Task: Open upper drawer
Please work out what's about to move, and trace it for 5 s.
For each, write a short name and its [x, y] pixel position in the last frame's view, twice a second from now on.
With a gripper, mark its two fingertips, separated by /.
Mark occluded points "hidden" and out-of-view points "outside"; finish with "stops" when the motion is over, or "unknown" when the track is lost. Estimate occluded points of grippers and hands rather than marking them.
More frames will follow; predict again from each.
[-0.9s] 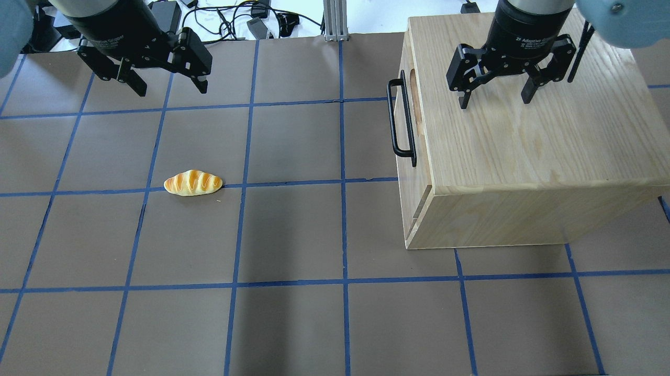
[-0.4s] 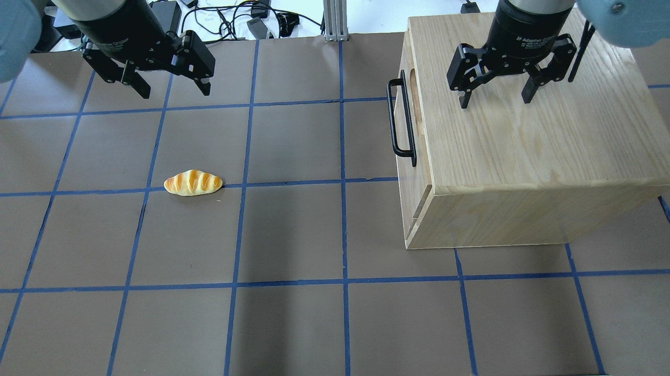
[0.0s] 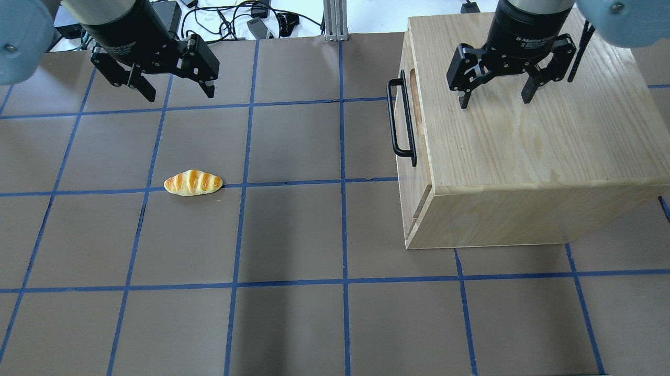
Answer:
wooden drawer with black handle: [494, 120] [494, 120] [494, 120] [494, 120] [494, 120] [494, 120] [489, 120] [471, 121] [453, 121] [436, 122] [421, 122]
robot's left gripper: [156, 97]/[211, 93] [213, 101]/[262, 92] [300, 110]/[345, 95] [346, 125]/[390, 109] [357, 133]/[401, 119] [357, 135]/[400, 123] [349, 133]/[392, 122] [334, 130]/[378, 123] [310, 124]/[353, 117] [294, 130]/[337, 124] [278, 127]/[321, 121]

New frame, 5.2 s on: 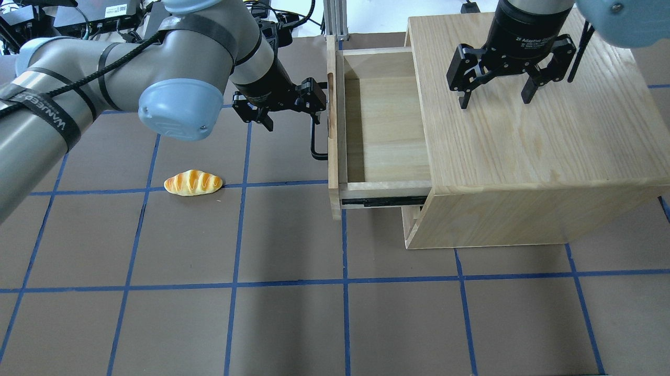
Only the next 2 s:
wooden drawer with black handle: [417, 122] [403, 123] [390, 123] stops
robot's left gripper: [273, 127]/[316, 120] [258, 125]/[301, 118] [246, 125]/[289, 119] [227, 115]/[272, 109] [169, 99]/[225, 98]

